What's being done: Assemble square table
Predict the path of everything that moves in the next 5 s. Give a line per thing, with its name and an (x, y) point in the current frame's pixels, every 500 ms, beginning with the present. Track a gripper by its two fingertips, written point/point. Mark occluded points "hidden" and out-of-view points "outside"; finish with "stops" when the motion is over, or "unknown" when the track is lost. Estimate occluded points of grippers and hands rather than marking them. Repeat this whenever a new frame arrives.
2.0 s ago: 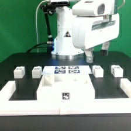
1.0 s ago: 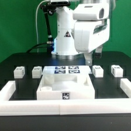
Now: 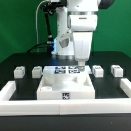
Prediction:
white square tabletop: (66, 87) (66, 87) (66, 87) (66, 87) (66, 87) (65, 87) (63, 88) (66, 89) (72, 90) (76, 90) (91, 90)
gripper: (82, 70)/(81, 64) (80, 71)/(80, 64) (71, 75)/(71, 68) (71, 80)/(71, 72) (71, 83)/(71, 75) (71, 80)/(71, 77) (71, 79)/(71, 78) (71, 79)/(71, 78) (73, 81)/(73, 80) (78, 82)/(78, 81) (93, 82)/(92, 81)

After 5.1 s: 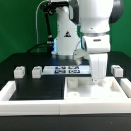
white square tabletop: (94, 89) (102, 89) stops
gripper: (95, 81)/(95, 80) (101, 81)/(101, 80) (102, 82)/(101, 79) (103, 85)/(99, 77) (103, 79)/(102, 71) (110, 68)/(113, 62) (108, 68)/(114, 63) (107, 67)/(121, 64) (108, 66)/(126, 64) (115, 66)/outside (117, 66)/outside

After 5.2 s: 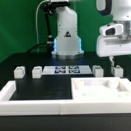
white table leg with tags: (117, 71) (117, 71) (117, 71) (117, 71) (117, 71) (117, 71) (117, 71) (117, 71) (117, 70) (119, 61) (120, 59)
gripper: (117, 67)/outside (115, 66)/outside (112, 67)/(129, 67) (111, 67)/(128, 67) (110, 68)/(126, 69) (110, 69)/(126, 70) (108, 70)/(124, 70) (111, 70)/(122, 70) (113, 70)/(120, 70) (115, 58)/(123, 58) (119, 57)/(127, 57)

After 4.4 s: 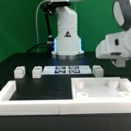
white table leg with tags: (119, 61) (120, 59) (121, 57) (122, 54) (124, 57) (125, 56) (123, 58) (121, 58) (122, 60) (124, 65) (125, 69)
gripper: (115, 62)/(122, 62) (117, 53)/(125, 53) (118, 60)/(126, 60) (117, 54)/(126, 53) (119, 57)/(127, 56) (120, 55)/(129, 53) (118, 56)/(127, 55) (116, 56)/(124, 55) (117, 58)/(126, 57) (118, 62)/(127, 61) (119, 66)/(128, 65)

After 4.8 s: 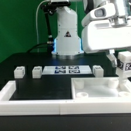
white table leg with tags: (125, 67) (125, 71) (126, 75) (126, 79) (127, 81) (128, 82) stops
gripper: (118, 65)/(127, 64) (120, 72)/(129, 71) (121, 76)/(130, 74) (120, 78)/(130, 77) (120, 81)/(130, 79) (115, 82)/outside (114, 81)/outside (116, 72)/outside (118, 75)/outside (119, 74)/outside (116, 75)/outside

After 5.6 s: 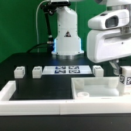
gripper: (120, 74)/outside (119, 74)/(129, 71) (119, 73)/(130, 72) (121, 72)/outside (123, 72)/outside (117, 72)/outside (116, 74)/outside (118, 75)/outside (118, 76)/outside (123, 75)/(130, 72) (121, 75)/outside

